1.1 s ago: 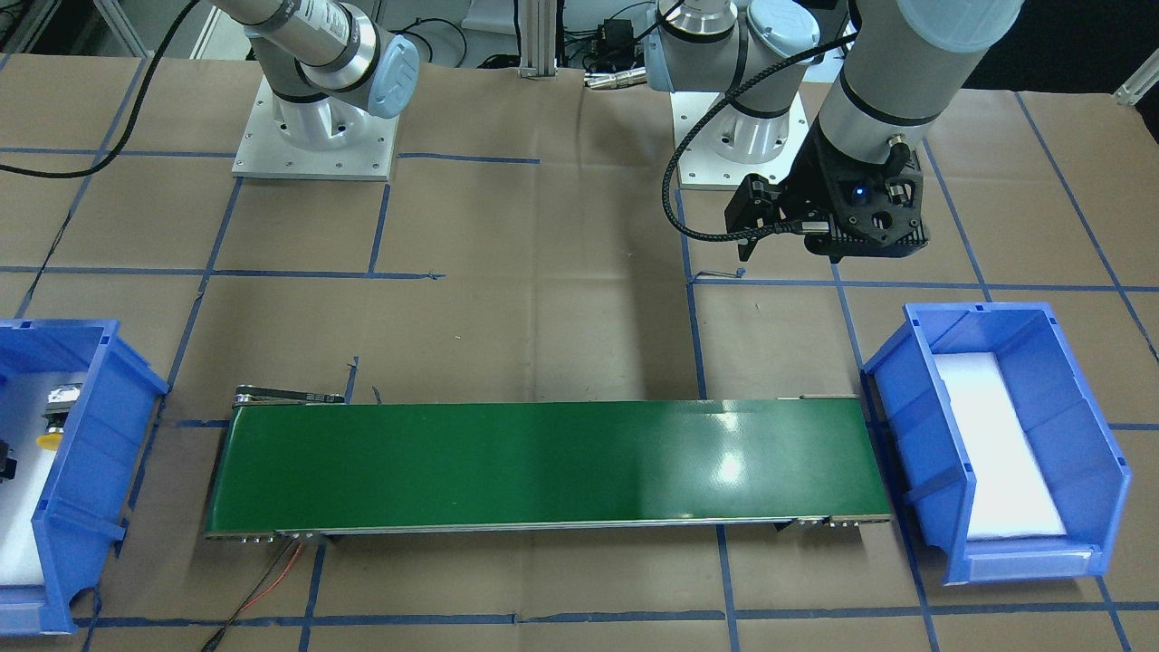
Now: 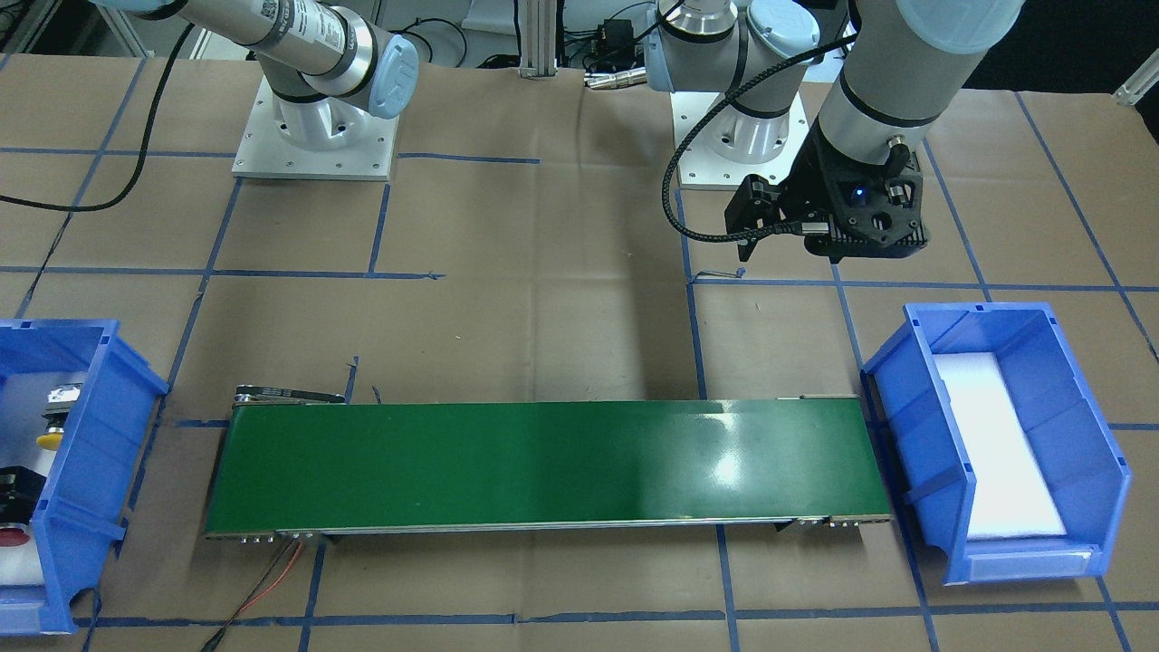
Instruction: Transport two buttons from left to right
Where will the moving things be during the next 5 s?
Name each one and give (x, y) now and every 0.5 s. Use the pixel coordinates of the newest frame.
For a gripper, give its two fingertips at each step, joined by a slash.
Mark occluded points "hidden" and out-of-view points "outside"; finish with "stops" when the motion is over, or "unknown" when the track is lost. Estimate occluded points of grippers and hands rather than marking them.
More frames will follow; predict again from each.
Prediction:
robot's right gripper: (45, 503)/outside (38, 510)/outside outside (21, 325)/outside (246, 169)/(137, 174) (320, 221)/(231, 226) (308, 209)/(214, 207) (320, 206)/(222, 205) (325, 213)/(228, 212) stops

